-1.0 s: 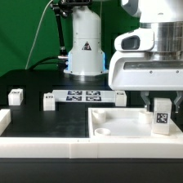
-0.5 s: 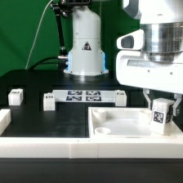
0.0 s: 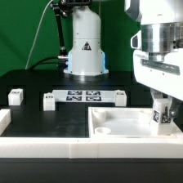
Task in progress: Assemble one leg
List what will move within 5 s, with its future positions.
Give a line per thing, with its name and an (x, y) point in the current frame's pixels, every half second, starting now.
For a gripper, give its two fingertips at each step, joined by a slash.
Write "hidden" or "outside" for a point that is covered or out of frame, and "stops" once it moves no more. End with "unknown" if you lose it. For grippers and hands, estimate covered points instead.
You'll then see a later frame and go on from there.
gripper: (162, 111)/(170, 115) (165, 111)/(169, 115) (155, 109)/(179, 117) (149, 110)/outside (146, 111)/(181, 113) (156, 112)/(171, 112) (154, 111)/(170, 113) (155, 110)/(167, 114) (157, 110)/(162, 115) (158, 109)/(162, 116) (154, 107)/(171, 119)

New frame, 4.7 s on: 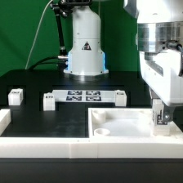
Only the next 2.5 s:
gripper: (157, 108)/(166, 118) (151, 108)/(174, 118) (146, 109)/(180, 114) (146, 110)/(180, 112) (154, 111)/(170, 112) (150, 110)/(165, 112)

